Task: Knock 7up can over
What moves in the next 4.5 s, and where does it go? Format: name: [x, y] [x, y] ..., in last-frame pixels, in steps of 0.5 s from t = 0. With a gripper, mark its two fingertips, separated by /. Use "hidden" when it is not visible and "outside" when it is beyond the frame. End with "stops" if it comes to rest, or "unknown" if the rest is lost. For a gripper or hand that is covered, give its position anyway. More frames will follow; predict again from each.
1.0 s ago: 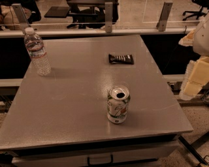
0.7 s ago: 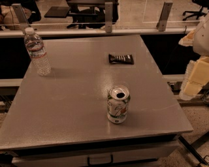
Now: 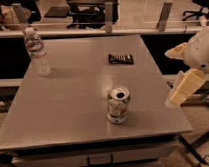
white and green 7up can: [118, 104] [118, 104] [118, 104] [118, 104] [118, 104] [118, 99] [118, 95] [119, 90] [120, 84] [120, 84]
robot gripper: [166, 54]/[169, 105] [149, 60]/[151, 113] [132, 67]/[133, 122] [125, 72]/[126, 125] [119, 79]/[118, 124] [116, 79]/[116, 115] [114, 78]/[114, 105] [112, 76]/[113, 97] [112, 72]/[116, 93] [112, 72]/[117, 93]

